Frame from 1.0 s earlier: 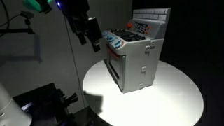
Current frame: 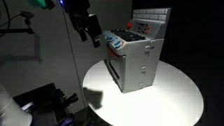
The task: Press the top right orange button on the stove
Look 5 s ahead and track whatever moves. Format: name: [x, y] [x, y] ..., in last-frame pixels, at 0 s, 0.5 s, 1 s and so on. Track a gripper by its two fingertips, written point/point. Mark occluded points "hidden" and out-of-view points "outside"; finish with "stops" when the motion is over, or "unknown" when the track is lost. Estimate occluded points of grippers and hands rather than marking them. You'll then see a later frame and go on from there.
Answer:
black robot gripper: [85, 40]/[97, 47] [95, 33]/[106, 38] [108, 31]/[118, 35] [118, 29]/[128, 34] [129, 28]/[138, 32] [130, 27]/[139, 32] [131, 28]/[140, 33] [135, 29]/[143, 34] [139, 27]/[147, 32] [142, 27]/[150, 31] [144, 27]/[152, 32]

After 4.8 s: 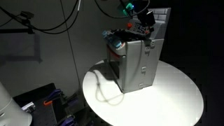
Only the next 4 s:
black robot gripper: [144, 27]/[152, 31] [145, 27]/[153, 32] [145, 28]/[153, 33] [146, 28]/[154, 33] [146, 28]/[154, 33] [146, 29]/[153, 33] [141, 27]/[149, 31] [130, 24]/[137, 27] [121, 21]/[129, 23]

